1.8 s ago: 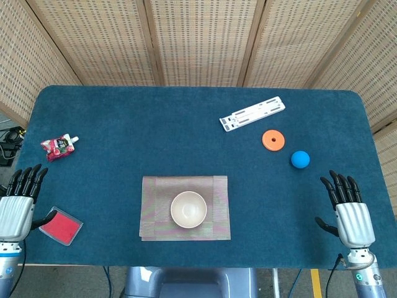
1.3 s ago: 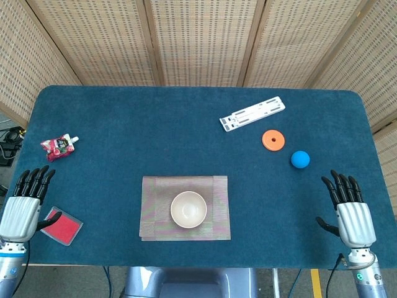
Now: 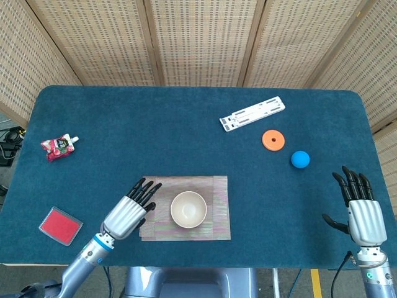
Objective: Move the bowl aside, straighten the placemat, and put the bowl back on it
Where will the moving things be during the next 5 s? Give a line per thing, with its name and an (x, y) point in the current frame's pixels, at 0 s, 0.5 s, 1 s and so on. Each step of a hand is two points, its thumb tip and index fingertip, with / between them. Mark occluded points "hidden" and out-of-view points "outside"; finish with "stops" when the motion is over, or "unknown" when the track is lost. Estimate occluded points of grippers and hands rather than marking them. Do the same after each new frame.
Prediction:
beige bowl: (189, 209) (189, 209) (189, 209) (185, 206) (176, 198) (135, 183) (89, 176) (87, 178) stops
left robot hand: (145, 220)/(154, 208) (161, 220)/(170, 208) (172, 219)/(181, 209) (172, 217)/(180, 207) (161, 210)/(168, 199) (120, 199)/(126, 188) (79, 193)/(81, 183) (77, 199)/(81, 178) (87, 205)/(92, 182) (115, 220)/(119, 208) (132, 237)/(139, 227)
right robot hand: (323, 215)/(333, 173) (327, 213)/(339, 171) (329, 212)/(343, 170) (329, 213)/(343, 170) (328, 213)/(341, 171) (325, 215)/(336, 173) (321, 217)/(331, 175) (322, 217)/(331, 175) (322, 216)/(332, 174) (323, 216)/(334, 174) (324, 216)/(335, 174)

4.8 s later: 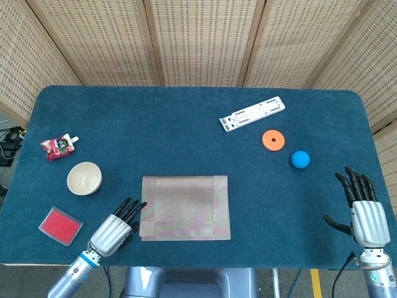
brown woven placemat: (185, 208) (185, 208) (185, 208) (185, 208) (185, 208) (185, 208) (185, 207) (185, 202) (184, 188) (183, 177) (184, 179)
left robot hand: (132, 237)/(138, 227) (132, 237)/(140, 226) (138, 236)/(145, 226) (140, 235)/(147, 226) (140, 234)/(147, 225) (142, 227)/(148, 216) (149, 202)/(156, 189) (153, 170)/(159, 156) (147, 141)/(149, 126) (136, 133)/(138, 108) (118, 156)/(118, 115)
right robot hand: (324, 216)/(336, 174) (324, 216)/(335, 174) (324, 216)/(335, 174) (324, 216)/(335, 174) (324, 216)/(335, 174) (325, 216)/(336, 173) (329, 213)/(342, 171) (334, 210)/(349, 168) (339, 207)/(355, 166) (339, 207)/(355, 166) (334, 210)/(346, 169)

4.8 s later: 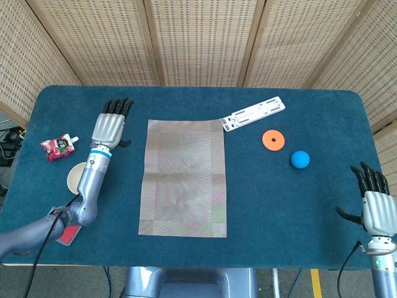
left robot hand: (131, 142)/(133, 101) (97, 178)/(97, 136) (68, 208)/(65, 165) (59, 215)/(53, 172) (57, 212)/(50, 169) (57, 210)/(50, 167) stops
right robot hand: (337, 208)/(351, 167) (329, 213)/(339, 173) (318, 220)/(323, 179) (286, 231)/(284, 190) (242, 240)/(232, 200) (223, 241)/(212, 201) (221, 239)/(214, 201) (220, 239)/(214, 203) (217, 237)/(211, 202) (214, 233)/(207, 199) (211, 228)/(208, 202)

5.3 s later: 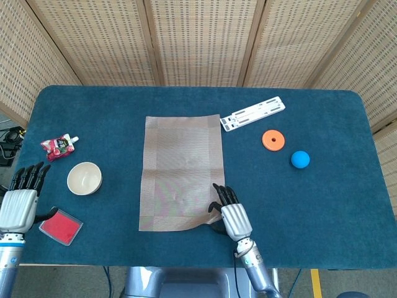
brown woven placemat: (182, 173) (183, 173) (187, 177) (202, 184) (229, 187) (237, 187) stops
left robot hand: (57, 209)/(50, 165) (58, 209)/(51, 166) (59, 210)/(53, 167) (60, 211)/(54, 168) (60, 211)/(55, 168) (62, 211)/(57, 168) (75, 203)/(74, 161) (105, 184)/(115, 146) (138, 175)/(152, 142) (155, 174)/(169, 148) (168, 176)/(181, 154)
right robot hand: (210, 225)/(210, 210) (212, 223)/(213, 213) (222, 223)/(222, 215) (250, 220)/(250, 210) (290, 201)/(290, 189) (306, 190)/(308, 169) (317, 201)/(327, 166) (320, 204)/(331, 168) (326, 200)/(340, 164) (331, 198)/(346, 162) (332, 197)/(348, 160)

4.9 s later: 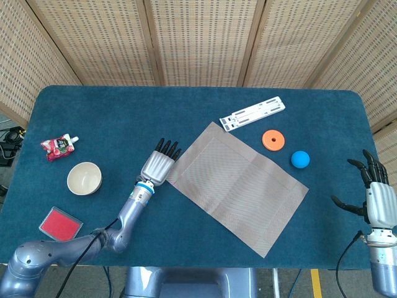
brown woven placemat: (236, 188) (236, 188) (236, 188) (236, 188) (227, 190) (218, 197) (213, 207) (211, 212) stops
left robot hand: (167, 176)/(180, 154) (177, 177)/(189, 157) (179, 178)/(189, 162) (176, 178)/(186, 164) (164, 189)/(175, 175) (157, 210)/(167, 198) (155, 232)/(167, 221) (156, 245)/(169, 235) (148, 245)/(162, 233) (117, 236)/(135, 209) (79, 208)/(82, 192)
right robot hand: (332, 197)/(348, 160) (333, 196)/(350, 160) (333, 196)/(350, 160) (332, 197)/(349, 160) (330, 198)/(347, 162) (328, 201)/(343, 164) (325, 203)/(340, 166) (324, 204)/(338, 166) (322, 206)/(336, 168) (315, 212)/(327, 174) (311, 216)/(321, 179)

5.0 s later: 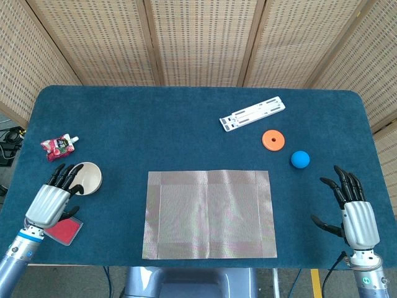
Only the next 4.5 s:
beige bowl: (84, 178) (84, 178) (84, 178) (87, 179) (112, 184) (160, 193) (208, 216) (204, 208) (205, 211) (205, 211)
left robot hand: (79, 208)/(82, 192) (67, 196)/(68, 186) (74, 195)/(76, 186) (81, 197)/(83, 191) (97, 198)/(100, 192) (143, 207)/(148, 199) (193, 225)/(202, 216) (188, 223)/(200, 209) (160, 219)/(179, 184) (111, 209)/(117, 168)
right robot hand: (311, 216)/(321, 179) (310, 217)/(318, 180) (308, 217)/(316, 181) (309, 217)/(317, 181) (310, 217)/(319, 179) (316, 215)/(328, 176) (323, 211)/(336, 173) (323, 211)/(336, 173) (321, 213)/(333, 174) (319, 217)/(327, 178)

